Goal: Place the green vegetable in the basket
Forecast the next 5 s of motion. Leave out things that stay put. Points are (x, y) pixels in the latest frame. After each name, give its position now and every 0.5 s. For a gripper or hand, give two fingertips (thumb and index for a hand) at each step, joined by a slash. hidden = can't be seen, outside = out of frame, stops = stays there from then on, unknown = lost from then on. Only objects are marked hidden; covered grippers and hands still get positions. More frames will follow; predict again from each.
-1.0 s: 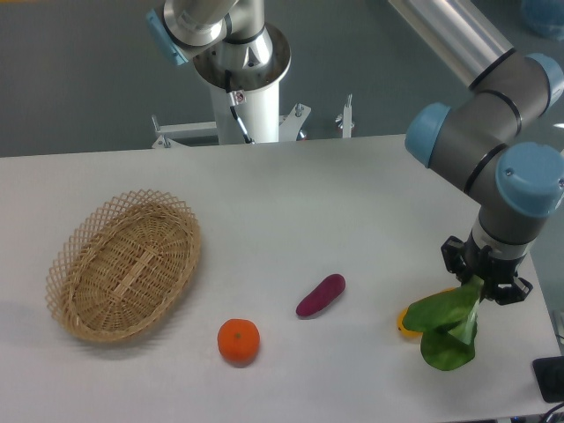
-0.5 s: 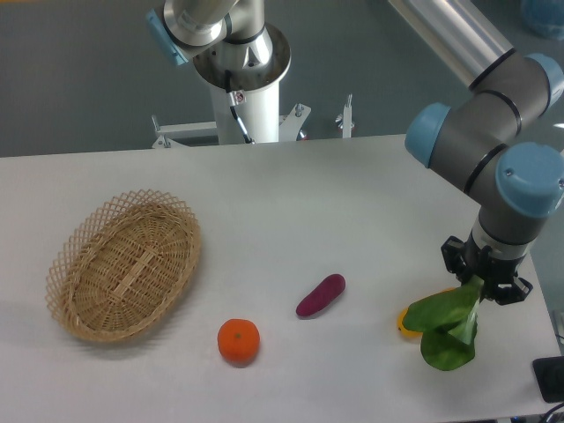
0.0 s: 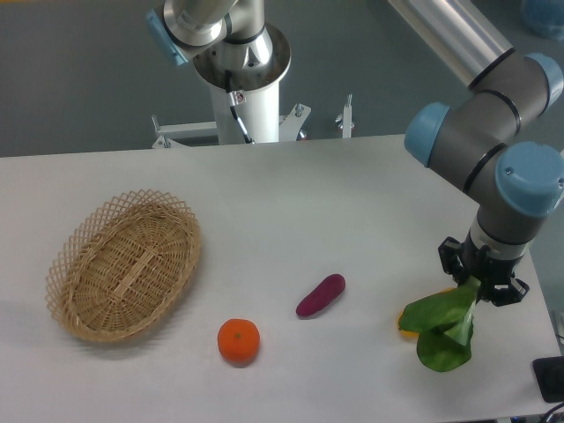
green bok choy: (447, 323) (393, 314) (257, 311) (165, 280) (127, 267) (117, 265) (122, 271) (122, 271) (122, 271) (126, 302) (130, 329)
oval wicker basket: (124, 266) (124, 266) (124, 266) (124, 266) (124, 266) (124, 266) (124, 266) (124, 266) (124, 266) (129, 298) (133, 325)
round orange fruit: (238, 340) (238, 340) (238, 340) (238, 340) (238, 340) (238, 340) (238, 340) (238, 340) (238, 340) (244, 319) (249, 300)
human hand on the left: outside outside outside outside outside outside outside outside (132, 364)/(111, 340) (148, 395)/(128, 372) (162, 421)/(143, 398)
gripper: (479, 300)/(462, 290) (427, 293)/(413, 282) (294, 293)/(282, 281) (202, 269)/(194, 255) (161, 263)/(154, 249) (151, 267)/(135, 228) (158, 271)/(138, 233) (231, 309)/(199, 273) (367, 298)/(327, 263) (457, 292)/(413, 254) (508, 301)/(461, 263)

